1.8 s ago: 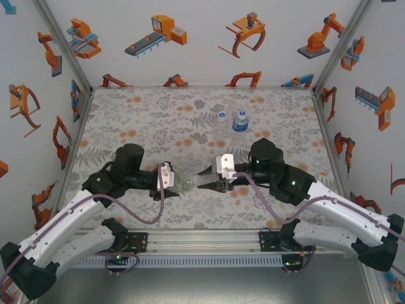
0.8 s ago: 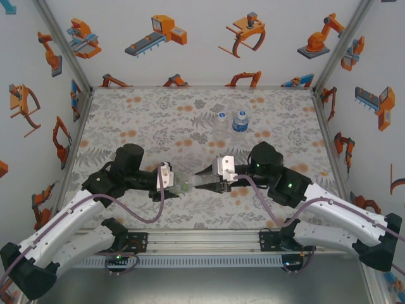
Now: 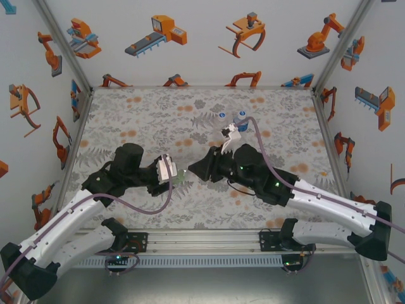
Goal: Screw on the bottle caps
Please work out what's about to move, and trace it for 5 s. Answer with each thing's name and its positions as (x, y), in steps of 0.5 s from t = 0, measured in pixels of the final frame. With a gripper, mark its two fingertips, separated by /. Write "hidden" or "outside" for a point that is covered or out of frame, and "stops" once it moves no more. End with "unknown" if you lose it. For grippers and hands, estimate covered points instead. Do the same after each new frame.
clear bottle with green label: (183, 175) (184, 174) (186, 180) (187, 181) (187, 182) (187, 180) (186, 178) (187, 178) (187, 182) stops
translucent white bottle cap: (196, 168) (197, 166) (199, 176) (201, 179) (202, 180) (201, 176) (200, 173) (200, 174) (201, 179) stops
robot's left gripper: (177, 170)/(180, 184) (179, 169)/(181, 183) (184, 176)/(184, 191) (186, 180)/(184, 195) (186, 181)/(185, 196) (186, 181)/(184, 195) (183, 174)/(183, 189) (184, 176)/(184, 190) (186, 181)/(184, 195) stops
robot's right gripper: (194, 155)/(200, 154) (197, 153)/(204, 154) (196, 160)/(205, 149) (200, 191)/(198, 172) (196, 191)/(194, 177) (195, 181)/(195, 172) (201, 159)/(206, 160) (203, 151)/(213, 151) (199, 183)/(199, 163) (198, 190)/(195, 174) (196, 191)/(193, 178)

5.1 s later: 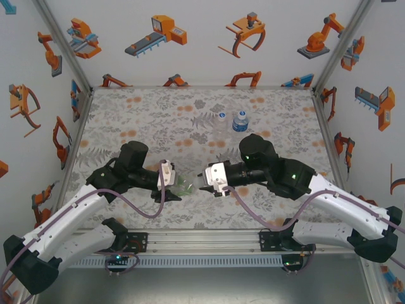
clear bottle with green label: (187, 184) (187, 184) (187, 180) (194, 168) (215, 148) (229, 138) stops
translucent white bottle cap: (201, 182) (201, 182) (200, 176) (206, 161) (221, 138) (231, 128) stops
robot's left gripper: (187, 182)/(185, 196) (185, 183)/(183, 197) (183, 179)/(183, 193) (181, 167)/(183, 193) (180, 165)/(183, 191) (180, 165)/(183, 191) (180, 165)/(183, 191) (169, 150)/(180, 173) (132, 148)/(154, 156) (120, 151)/(142, 154) (121, 142)/(141, 143)
robot's right gripper: (196, 190)/(193, 178) (195, 176)/(195, 173) (199, 162)/(203, 163) (207, 149)/(213, 151) (220, 125)/(227, 125) (231, 116)/(237, 115) (229, 118)/(237, 117) (236, 110)/(256, 108) (273, 141)/(296, 143) (277, 143)/(299, 146) (277, 143)/(298, 147)

